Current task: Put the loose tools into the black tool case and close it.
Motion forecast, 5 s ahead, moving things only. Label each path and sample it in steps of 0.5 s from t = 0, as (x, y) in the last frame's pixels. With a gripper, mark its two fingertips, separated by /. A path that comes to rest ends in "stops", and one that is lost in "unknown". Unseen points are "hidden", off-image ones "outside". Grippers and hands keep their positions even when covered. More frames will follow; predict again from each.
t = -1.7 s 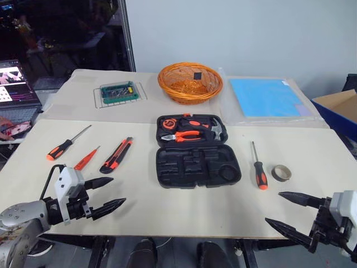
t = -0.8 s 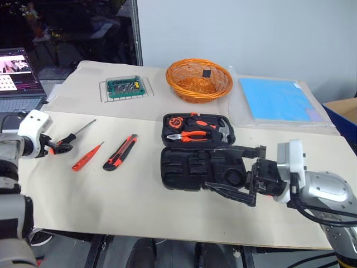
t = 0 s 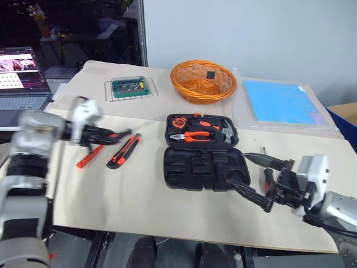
black tool case: (205, 152) (203, 152) (202, 152) (201, 150) (200, 149) (199, 149) (199, 151) (200, 151) (197, 150) stops
black and orange screwdriver: (124, 133) (161, 142) (191, 149) (192, 148) (193, 148) (193, 149) (191, 151) (193, 152) (189, 151) stops
black and orange screwdriver: (268, 174) (267, 172) (266, 170) (265, 170) (265, 170) (265, 170) (264, 172) (267, 174) (255, 154) (233, 147) (212, 156)
orange and black utility knife: (124, 151) hidden hidden hidden hidden (123, 153) (122, 155) (123, 154) (120, 155) stops
left gripper: (116, 134)/(119, 141) (155, 141)/(156, 147) (187, 146)/(185, 152) (190, 145)/(189, 150) (193, 144)/(193, 149) (197, 144)/(197, 147) (197, 146)/(200, 152) (196, 152)/(202, 175) (173, 154)/(182, 178) (150, 157)/(161, 179) (141, 162)/(152, 184)
right gripper: (243, 154)/(226, 179) (262, 157)/(242, 182) (276, 160)/(254, 183) (273, 159)/(252, 182) (272, 157)/(249, 180) (275, 154)/(250, 174) (289, 161)/(262, 172) (275, 174)/(259, 178) (254, 152)/(249, 157) (231, 143)/(232, 149) (215, 154)/(216, 159)

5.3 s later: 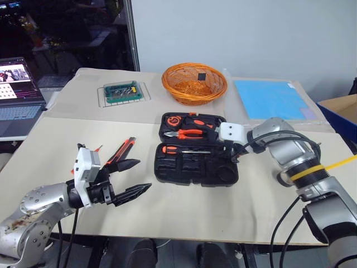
black and orange screwdriver: (211, 153) (206, 158) (205, 158) (203, 158) (204, 159) (204, 159) (206, 159) (208, 160) stops
orange voltage tester pen: (86, 160) (85, 160) (86, 160) (83, 161) (85, 160) (84, 161) (106, 158) (143, 154) (180, 154) (181, 159) (185, 161)
left gripper: (141, 161)/(152, 184) (139, 164)/(150, 188) (137, 161)/(148, 185) (137, 161)/(148, 185) (134, 158)/(146, 181) (88, 149)/(107, 158) (96, 144)/(112, 152) (139, 146)/(147, 154) (178, 150)/(179, 158) (181, 155)/(181, 162) (184, 157)/(184, 164)
right gripper: (214, 150)/(214, 156) (210, 155)/(211, 162) (211, 151)/(212, 161) (210, 143)/(210, 146) (208, 155)/(207, 158) (206, 150)/(201, 170) (213, 152)/(205, 182) (225, 157)/(215, 185) (242, 158)/(228, 184) (247, 155)/(231, 181) (244, 155)/(228, 181)

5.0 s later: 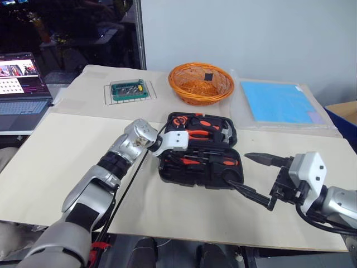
orange and black utility knife: hidden (120, 155) (121, 155) (122, 155) (122, 155) (180, 156) (189, 175) (192, 175) stops
left gripper: (184, 157)/(184, 164) (185, 140)/(189, 148) (154, 142)/(163, 152) (123, 144)/(137, 155) (118, 155)/(130, 161) (172, 151)/(175, 166) (178, 170)/(179, 181) (181, 169)/(182, 179) (182, 165)/(183, 169) (185, 170)/(185, 175) (193, 163)/(194, 180)
right gripper: (244, 155)/(228, 181) (244, 155)/(227, 181) (239, 154)/(223, 180) (233, 154)/(220, 180) (231, 156)/(219, 183) (249, 167)/(235, 195) (259, 168)/(244, 198) (257, 165)/(243, 194) (255, 165)/(240, 193) (262, 169)/(247, 193) (276, 174)/(266, 188)

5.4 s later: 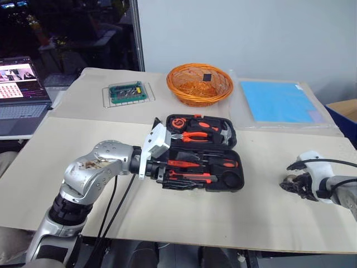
roll of black tape: (292, 183) (267, 180) (237, 177) (223, 177) (210, 185) (204, 195) (205, 199) (211, 200) (231, 184) (230, 176) (230, 181)
left gripper: (200, 157)/(201, 185) (185, 162)/(188, 188) (168, 168)/(173, 194) (158, 158)/(166, 179) (152, 141)/(161, 155) (157, 164)/(157, 189) (160, 176)/(156, 206) (161, 176)/(158, 207) (161, 175)/(159, 205) stops
right gripper: (288, 179)/(280, 185) (263, 177)/(258, 184) (234, 176)/(231, 184) (224, 166)/(219, 178) (215, 155)/(209, 168) (205, 182)/(205, 199) (201, 188)/(202, 202) (208, 187)/(208, 192) (233, 174)/(231, 177) (232, 165)/(230, 169) (232, 169)/(230, 175)

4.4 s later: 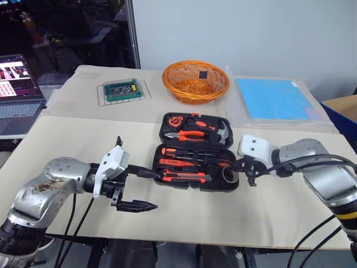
black tool case: (195, 152) (197, 152) (198, 153) (199, 153) (199, 152) (198, 156) (198, 162) (197, 168) (194, 174) (190, 173) (187, 157)
black and orange screwdriver: (187, 153) (188, 153) (190, 153) (190, 153) (190, 153) (189, 156) (188, 161) (188, 165) hidden hidden hidden
black and orange screwdriver: (205, 161) (206, 161) (208, 161) (208, 161) (208, 161) (207, 165) (206, 171) (205, 177) hidden hidden hidden
orange voltage tester pen: (178, 163) (179, 163) (181, 163) (181, 163) (181, 164) (179, 166) (177, 169) (176, 172) hidden hidden hidden
orange and black utility knife: (187, 176) (188, 177) (189, 177) (190, 177) (190, 177) (187, 180) (183, 184) (179, 189) hidden hidden hidden
roll of black tape: (230, 175) (230, 180) (229, 180) (229, 180) (230, 180) (227, 185) (224, 194) (220, 203) hidden hidden hidden
left gripper: (160, 176)/(158, 207) (162, 176)/(161, 206) (156, 150)/(162, 172) (160, 137)/(164, 151) (167, 128)/(167, 135) (162, 130)/(162, 136) (156, 136)/(158, 144) (151, 142)/(154, 151) (143, 159)/(144, 179) (142, 176)/(138, 206) (156, 165)/(157, 191)
right gripper: (232, 164)/(230, 168) (232, 168)/(230, 174) (234, 146)/(230, 156) (233, 137)/(231, 145) (231, 132)/(231, 137) (234, 138)/(234, 142) (242, 150)/(240, 154) (249, 162)/(246, 165) (238, 185)/(232, 189) (218, 200)/(214, 203) (225, 179)/(218, 185)

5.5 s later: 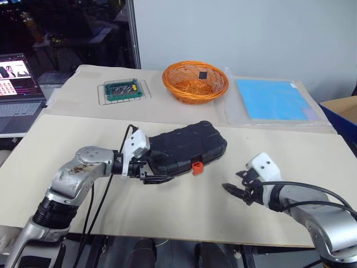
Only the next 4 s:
black tool case: (185, 149) (185, 150) (185, 150) (185, 150) (184, 149) (184, 149) (181, 148) (179, 149) (178, 150)
left gripper: (169, 156)/(174, 178) (171, 159)/(176, 181) (171, 162)/(175, 184) (169, 161)/(171, 184) (170, 161)/(173, 183) stops
right gripper: (235, 174)/(222, 185) (212, 170)/(197, 178) (201, 169)/(190, 173) (198, 169)/(191, 172) (199, 167)/(193, 170) (200, 165)/(196, 168) (197, 161)/(194, 163) (195, 159)/(191, 161) (192, 157)/(187, 159)

